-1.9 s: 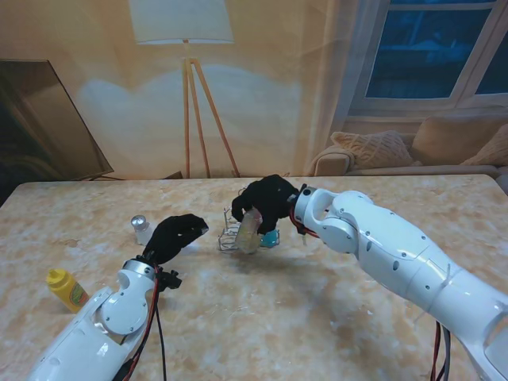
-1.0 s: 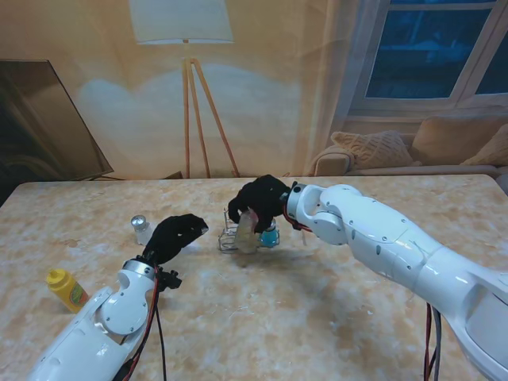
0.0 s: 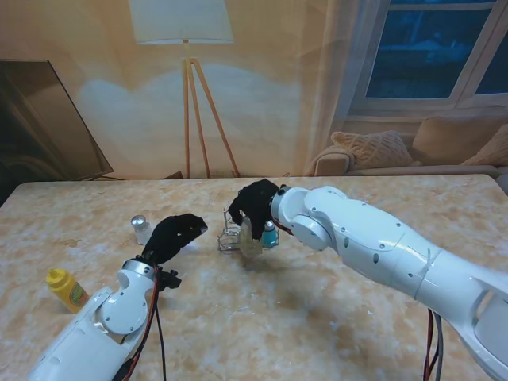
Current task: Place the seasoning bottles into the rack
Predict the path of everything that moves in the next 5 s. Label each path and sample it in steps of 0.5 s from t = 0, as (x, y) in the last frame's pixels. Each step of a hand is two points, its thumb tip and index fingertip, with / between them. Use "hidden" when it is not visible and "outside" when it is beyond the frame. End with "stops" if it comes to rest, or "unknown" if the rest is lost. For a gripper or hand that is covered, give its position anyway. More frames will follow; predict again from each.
right robot hand: (256, 238)/(237, 223) (252, 239)/(238, 220) (250, 240)/(238, 219) (249, 241)/(237, 219) (246, 239)/(235, 216) (247, 238)/(234, 215) (247, 237)/(233, 214) (245, 236)/(231, 212) (244, 236)/(230, 212) stops

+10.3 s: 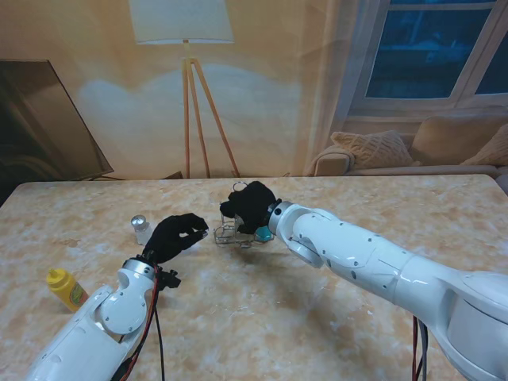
right robot hand: (239, 230)/(224, 213) (238, 232)/(224, 214) (239, 231)/(225, 212) (239, 230)/(226, 210) (238, 227)/(227, 208) (238, 221)/(229, 202) (241, 211)/(236, 194) (269, 203)/(269, 186) (289, 215)/(293, 203) (301, 229)/(306, 220) (307, 238)/(312, 231)

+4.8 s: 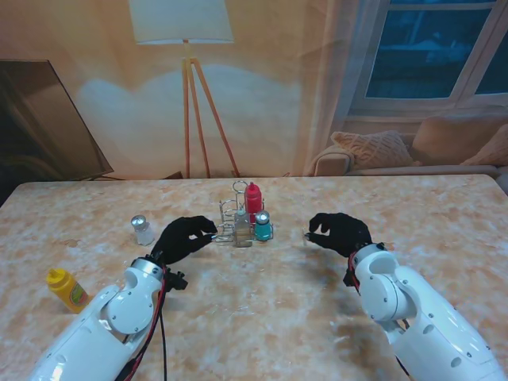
white salt shaker: (142, 230) (142, 230) (142, 230) (142, 230) (142, 230) (142, 230) (142, 230) (142, 230) (143, 230) (150, 228) (170, 224)
left robot hand: (214, 237)/(216, 231) (198, 224)/(200, 212) (175, 206)/(175, 183) (171, 214)/(170, 186) (164, 220)/(162, 191) (155, 228)/(155, 200) (151, 231)/(153, 209) (146, 234)/(150, 220) (146, 235)/(151, 226) (152, 235)/(157, 226) (171, 233)/(178, 225)

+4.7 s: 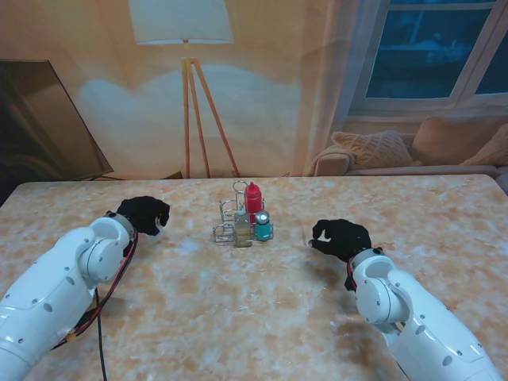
white salt shaker: (155, 225) (183, 223) (208, 222) (220, 221) stops
left robot hand: (157, 233)/(163, 225) (183, 233)/(191, 226) (207, 229)/(215, 222) (219, 226)/(228, 219) (223, 227)/(231, 220) (223, 230)/(231, 223) (223, 231)/(231, 224) (227, 229)/(233, 219) (227, 224)/(233, 212) (219, 219)/(226, 206) (185, 225)/(193, 207)

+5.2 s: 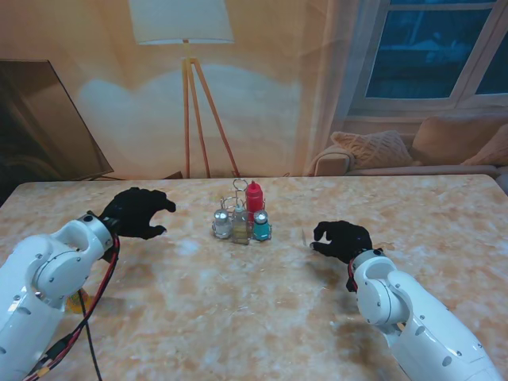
yellow mustard bottle: (68, 291) (68, 291) (68, 291) (68, 291) (68, 291) (69, 290) (75, 285) (84, 279) (113, 248) (148, 208) (185, 187)
left robot hand: (165, 230)/(173, 210) (118, 250)/(130, 225) (88, 279)/(107, 251) (75, 293)/(91, 264) (69, 297)/(86, 271) (65, 297)/(81, 277) (70, 293)/(85, 276) (81, 287)/(95, 271) (110, 256)/(126, 242) (145, 214)/(160, 204) (182, 190)/(195, 182)

